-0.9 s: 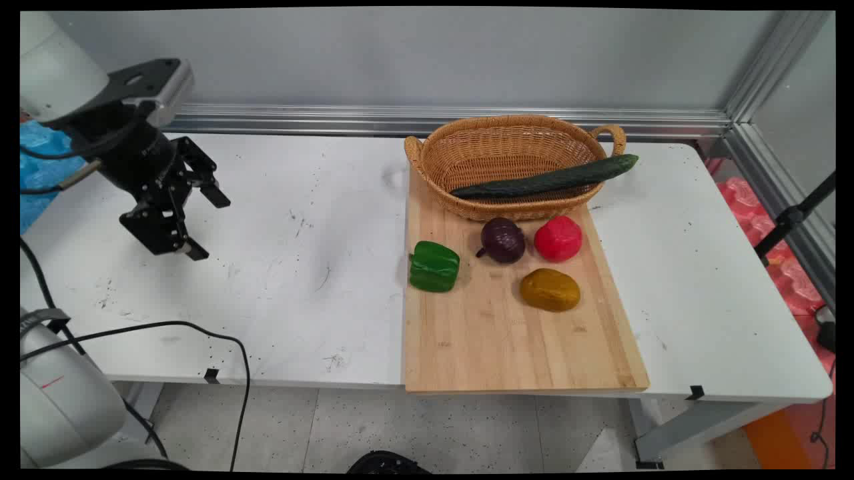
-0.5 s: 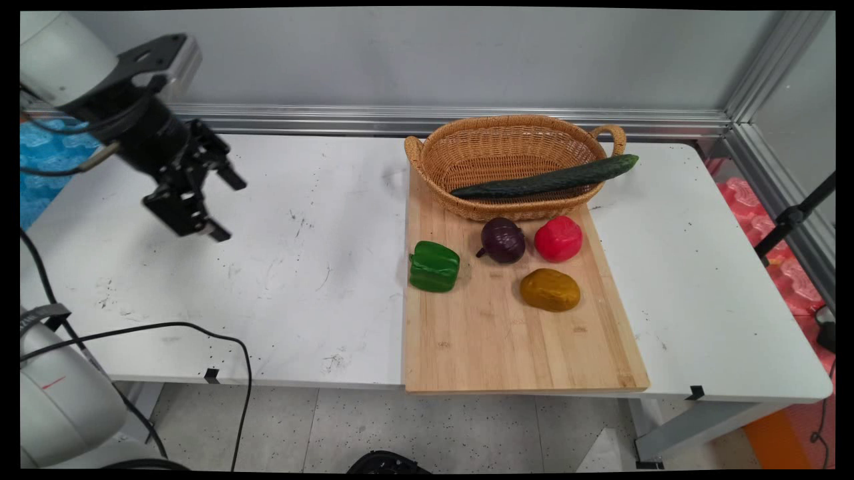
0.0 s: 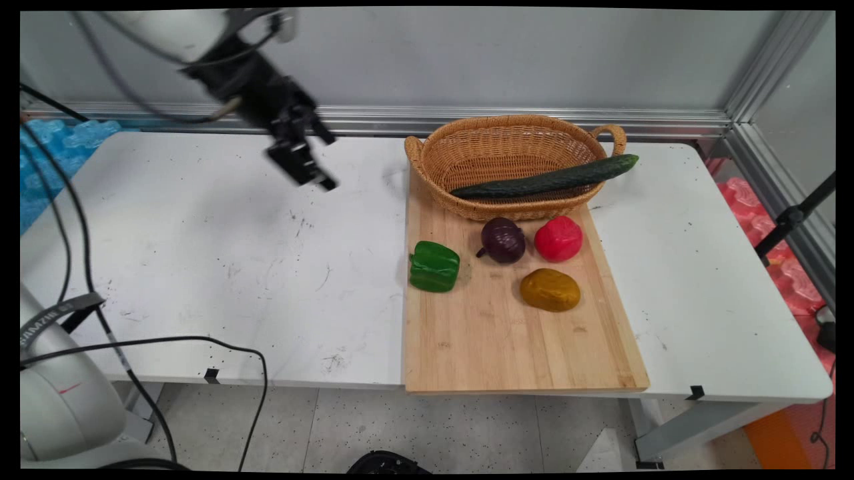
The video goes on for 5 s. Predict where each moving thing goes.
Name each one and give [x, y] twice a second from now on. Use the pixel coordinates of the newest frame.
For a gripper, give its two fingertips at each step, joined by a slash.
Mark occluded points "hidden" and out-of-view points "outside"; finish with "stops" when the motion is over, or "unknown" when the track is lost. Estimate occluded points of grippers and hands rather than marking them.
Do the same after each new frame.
long green cucumber: [551, 180] [551, 180] [551, 180] [551, 180] [551, 179] [551, 179] [553, 156] [557, 128] [561, 101] [575, 86] [580, 97]
black robot gripper: [331, 140]/[331, 187] [403, 142]/[407, 178] [475, 143]/[483, 170] [513, 150]/[522, 173] [526, 161]/[536, 184] [540, 171]/[550, 195] [545, 155]/[554, 179] [548, 131]/[557, 157] [553, 109]/[561, 135] [566, 97]/[574, 124] [570, 111]/[579, 140]

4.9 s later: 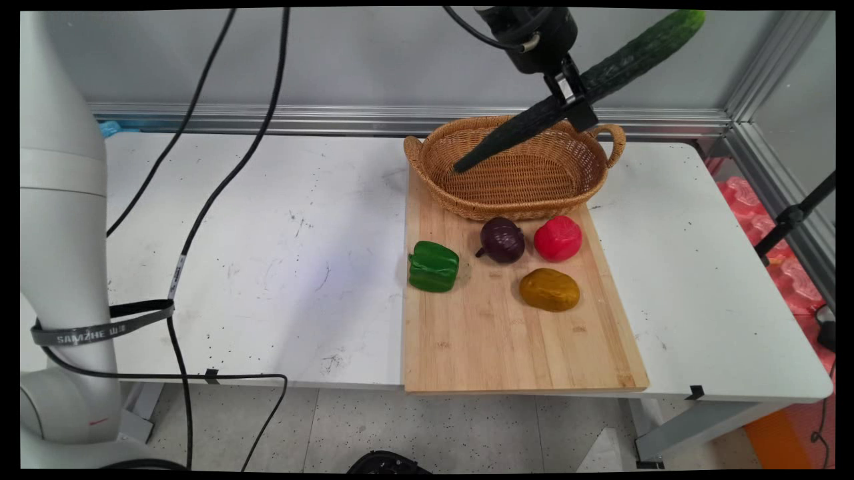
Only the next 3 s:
long green cucumber: [587, 87] [562, 127] [546, 179] [531, 232] [515, 285] [518, 303] [521, 321]
black robot gripper: [576, 100]/[586, 128] [553, 140]/[561, 172] [539, 191]/[546, 223] [526, 243]/[531, 274] [512, 295]/[516, 325] [517, 307]/[521, 338] [522, 319]/[526, 351]

